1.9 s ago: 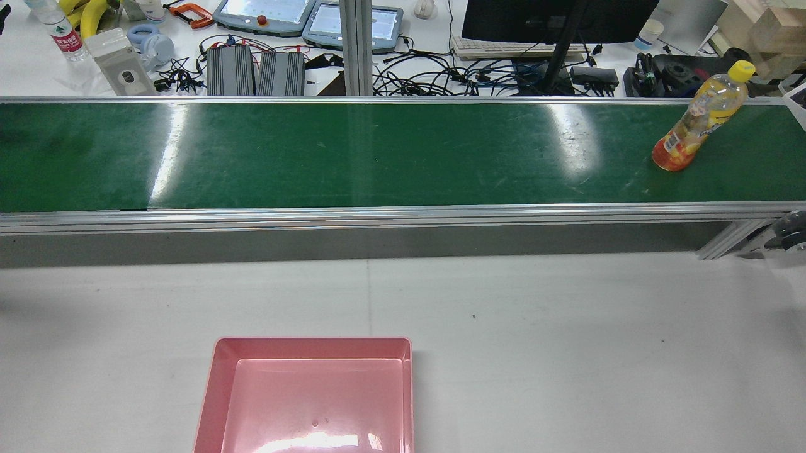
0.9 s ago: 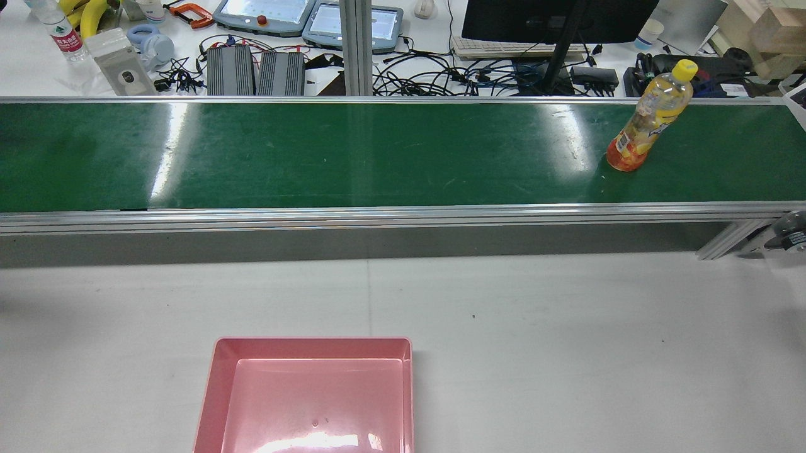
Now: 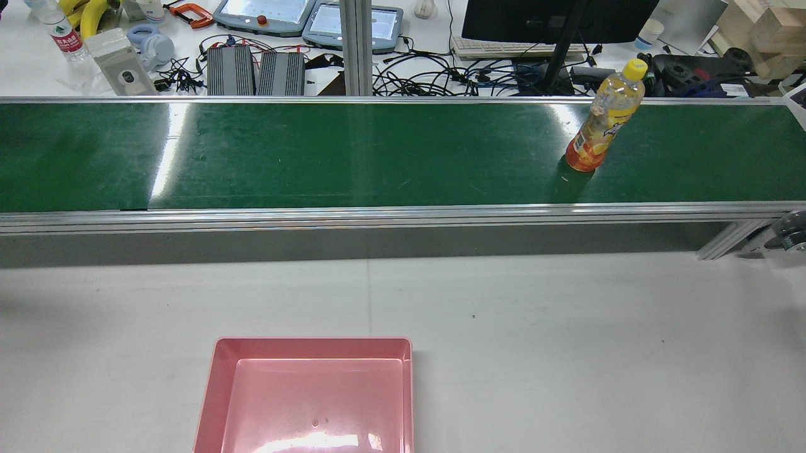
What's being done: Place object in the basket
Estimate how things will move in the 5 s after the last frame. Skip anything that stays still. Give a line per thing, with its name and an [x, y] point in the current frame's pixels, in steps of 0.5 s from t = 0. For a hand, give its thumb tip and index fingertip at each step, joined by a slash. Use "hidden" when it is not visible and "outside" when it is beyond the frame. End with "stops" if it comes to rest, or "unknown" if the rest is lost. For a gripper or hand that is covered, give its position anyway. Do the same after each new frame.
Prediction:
yellow-capped drink bottle: [604, 117] [578, 117] [552, 116] [525, 116] [496, 116] [471, 116] [443, 116] [415, 116] [388, 116] [359, 115] [332, 115]
left robot hand: outside outside outside outside outside [4, 90]/[27, 11] [19, 92]/[43, 11] [75, 101]/[102, 23] [126, 111]/[157, 34] [149, 115]/[181, 38] [157, 109]/[188, 32]

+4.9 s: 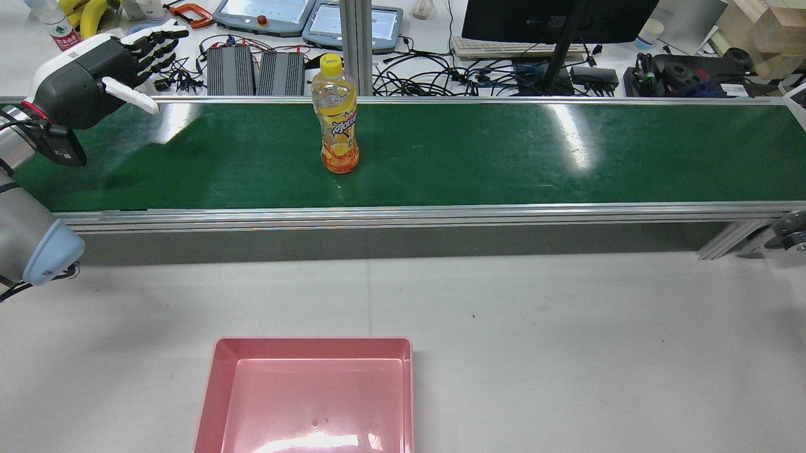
yellow-capped drink bottle: [336, 115] [307, 115] [278, 115] [250, 114] [229, 110] [211, 109] [185, 114] [159, 119] [188, 143] [221, 168] [256, 218]
left robot hand: [156, 109]/[188, 33] [159, 108]/[192, 27] [168, 104]/[203, 21] [194, 111]/[231, 30] [212, 121]/[251, 42] [206, 123]/[239, 56] [192, 131]/[214, 89] [178, 139]/[189, 121] [208, 164]/[219, 141] [239, 190]/[253, 159] [273, 242]/[290, 199]

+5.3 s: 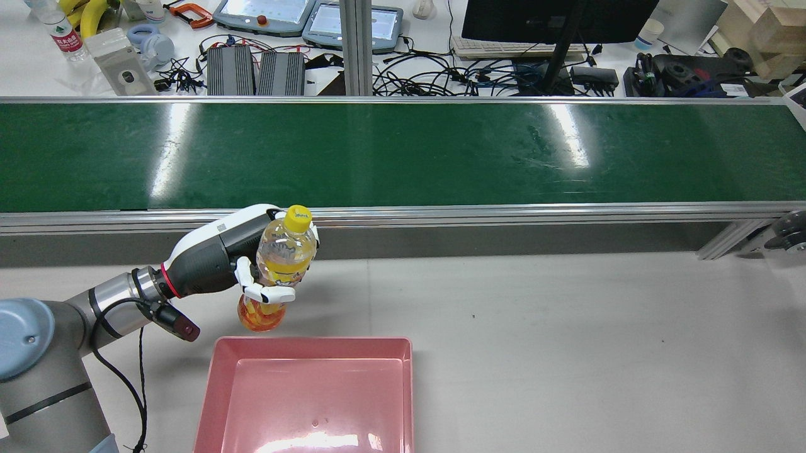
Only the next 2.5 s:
yellow-capped drink bottle: [278, 268] [303, 333] [300, 367] [288, 356] [291, 380] [286, 380]
left robot hand: [293, 296]/[315, 242] [316, 363]/[341, 299] [311, 397]/[341, 329] [307, 384]/[368, 305] [265, 429]/[368, 290] [251, 427]/[352, 283]

